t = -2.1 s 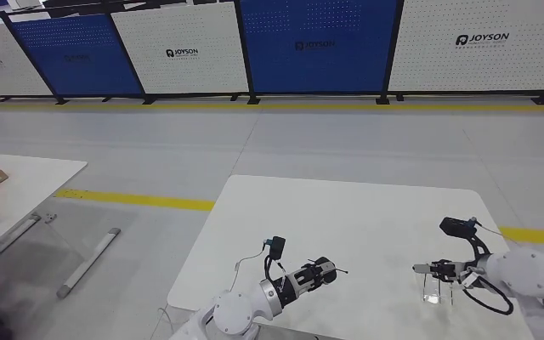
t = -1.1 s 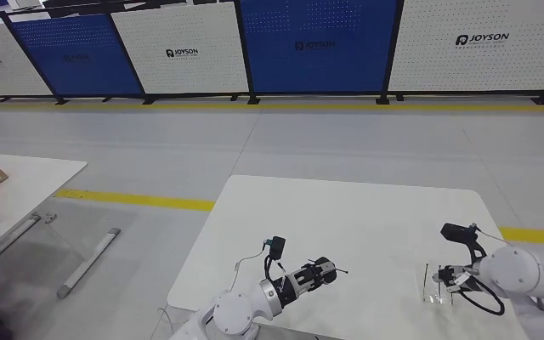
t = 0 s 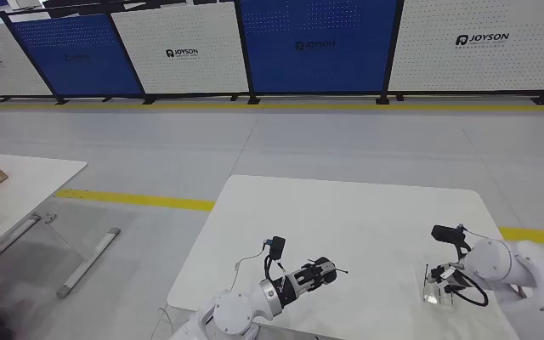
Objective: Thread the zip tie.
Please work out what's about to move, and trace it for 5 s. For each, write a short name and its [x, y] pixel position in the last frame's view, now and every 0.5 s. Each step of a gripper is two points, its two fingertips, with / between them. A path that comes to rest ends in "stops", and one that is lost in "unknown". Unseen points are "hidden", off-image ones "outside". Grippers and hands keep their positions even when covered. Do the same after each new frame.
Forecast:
black zip tie: [439, 284] [439, 284] [442, 282] [444, 280] [447, 278] [449, 265] [450, 258] [447, 260] [427, 262] [428, 260] [429, 258]
robot's right gripper: [425, 279]/[445, 284] [428, 280]/[440, 283] [430, 281]/[437, 283] [434, 282]/[435, 282] [444, 274]/[445, 274] [446, 274]/[446, 274] [451, 254]/[451, 254] [442, 250]/[443, 250] [424, 254]/[424, 255] [424, 252]/[424, 252] [430, 248]/[430, 248]

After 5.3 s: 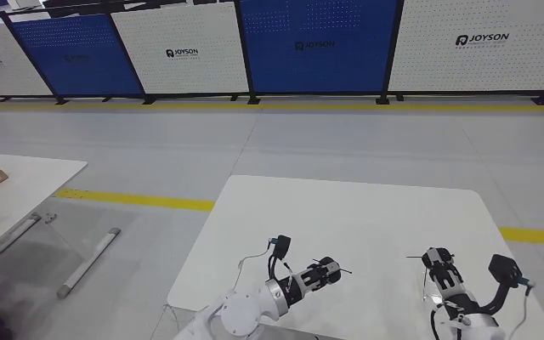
black zip tie: [332, 266] [340, 266] [340, 266] [340, 266] [340, 266] [340, 266] [340, 266] [340, 266] [340, 265] [348, 265] [347, 263]
black zip tie: [430, 257] [429, 253] [393, 257] [393, 257] [395, 261] [396, 262] [404, 267] [413, 274] [414, 274] [412, 272] [407, 273]
robot's left gripper: [341, 263]/[341, 263] [348, 263]/[348, 263] [348, 263]/[348, 263] [348, 263]/[348, 263] [348, 263]/[348, 263] [348, 263]/[348, 263] [348, 263]/[348, 263] [348, 263]/[348, 263] [348, 263]/[349, 262] [356, 263]/[356, 263] [351, 257]/[351, 257]
robot's right gripper: [430, 248]/[430, 248] [428, 245]/[428, 245] [391, 249]/[391, 249] [391, 249]/[391, 249] [394, 253]/[394, 253] [394, 253]/[394, 253] [396, 249]/[397, 249] [411, 264]/[412, 264] stops

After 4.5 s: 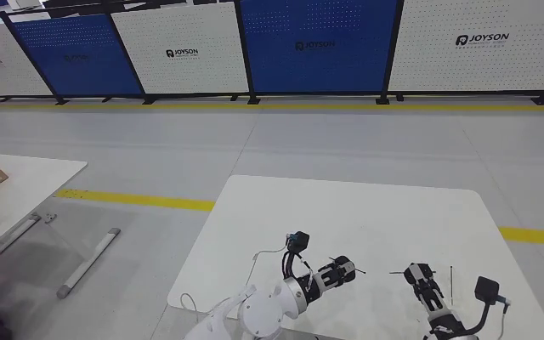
black zip tie: [412, 272] [407, 273] [401, 274] [396, 273] [390, 271] [387, 268] stops
robot's right gripper: [411, 263]/[411, 263] [408, 263]/[409, 263] [403, 264]/[403, 264] [398, 264]/[398, 264] [389, 262]/[389, 262] [382, 257]/[382, 257] stops

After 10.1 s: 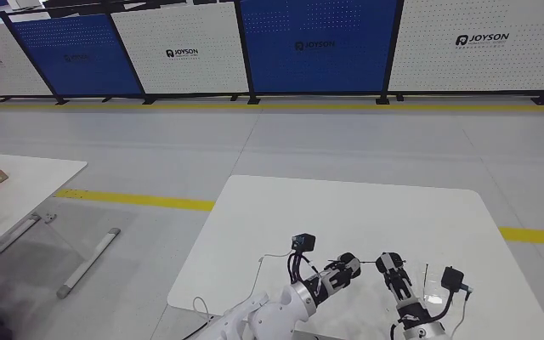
black zip tie: [348, 259] [351, 261] [352, 261] [352, 260] [351, 259] [349, 256] [346, 252] [343, 248] [340, 248] [338, 246] [342, 248]
black zip tie: [382, 262] [379, 263] [380, 263] [381, 263] [380, 262] [377, 257] [374, 251] [371, 246] [369, 245] [368, 242] [373, 244]
robot's left gripper: [361, 259]/[361, 259] [366, 261]/[366, 261] [367, 263]/[368, 263] [354, 258]/[368, 258] [361, 258]/[361, 258] [357, 253]/[357, 253] [355, 248]/[356, 248] [350, 244]/[351, 244] [349, 244]/[349, 244] [346, 241]/[346, 240] [354, 244]/[354, 244]
robot's right gripper: [383, 252]/[383, 253] [379, 253]/[379, 253] [379, 254]/[379, 254] [381, 253]/[381, 254] [381, 252]/[382, 253] [371, 252]/[377, 258] [379, 259]/[385, 268] [379, 260]/[386, 267] [371, 260]/[389, 265] [361, 261]/[394, 256] [356, 263]/[393, 255]

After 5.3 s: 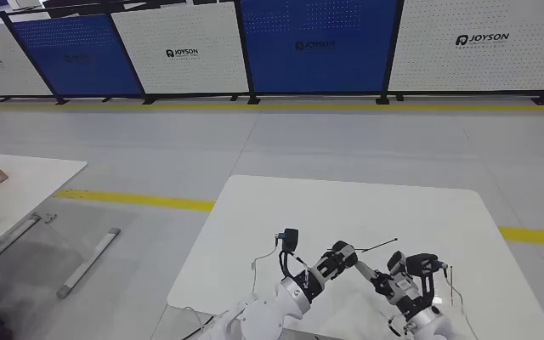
robot's right gripper: [355, 263]/[392, 255] [358, 259]/[397, 249] [356, 255]/[379, 248] [356, 254]/[369, 249] [360, 250]/[364, 248] [361, 249]/[361, 249] [360, 250]/[367, 247] [363, 249]/[363, 249] [360, 251]/[360, 250] [360, 252]/[368, 248] [359, 251]/[369, 247]

